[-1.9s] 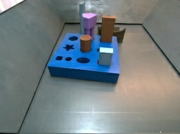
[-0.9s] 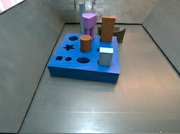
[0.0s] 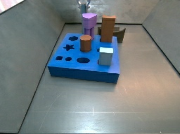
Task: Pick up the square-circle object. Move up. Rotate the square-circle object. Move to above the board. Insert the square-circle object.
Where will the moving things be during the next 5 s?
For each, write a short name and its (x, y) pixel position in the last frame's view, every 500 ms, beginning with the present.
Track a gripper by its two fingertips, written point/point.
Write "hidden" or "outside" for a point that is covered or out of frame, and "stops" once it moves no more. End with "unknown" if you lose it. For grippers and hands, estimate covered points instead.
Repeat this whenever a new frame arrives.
light blue two-legged square-circle peg: (84, 19) (84, 16) (84, 14) (81, 10) (79, 6) (78, 7) (77, 14) (78, 21) (78, 23) stops
gripper: (88, 14)/(81, 13) (88, 14)/(81, 13) (88, 8)/(81, 8) (87, 1)/(80, 1) outside outside (83, 6)/(74, 5) (83, 18)/(75, 18) (89, 12)/(70, 12) (88, 1)/(68, 1) (87, 3)/(70, 1)

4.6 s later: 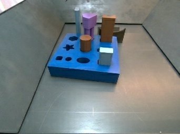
light blue two-legged square-circle peg: (78, 23) (78, 23) (78, 23) (78, 23) (78, 23) (78, 23) (78, 23) (79, 16) (80, 7) (80, 0) hidden
gripper: (88, 2)/(69, 1) (87, 4)/(70, 1) (84, 4)/(72, 0) (81, 5)/(75, 0) (78, 5)/outside (77, 13)/(78, 7) (78, 22)/(79, 18) (79, 12)/(79, 9) outside outside outside

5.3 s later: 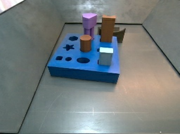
light blue two-legged square-circle peg: hidden (82, 0) (86, 0) (85, 0) (85, 0) (77, 8) (68, 15) (61, 24) (58, 32) (58, 36) (57, 44)
gripper: outside outside outside outside outside outside (73, 1)/(59, 1) (68, 22)/(55, 21) (65, 28)/(52, 27) (65, 31)/(53, 30) (64, 41)/(53, 40)

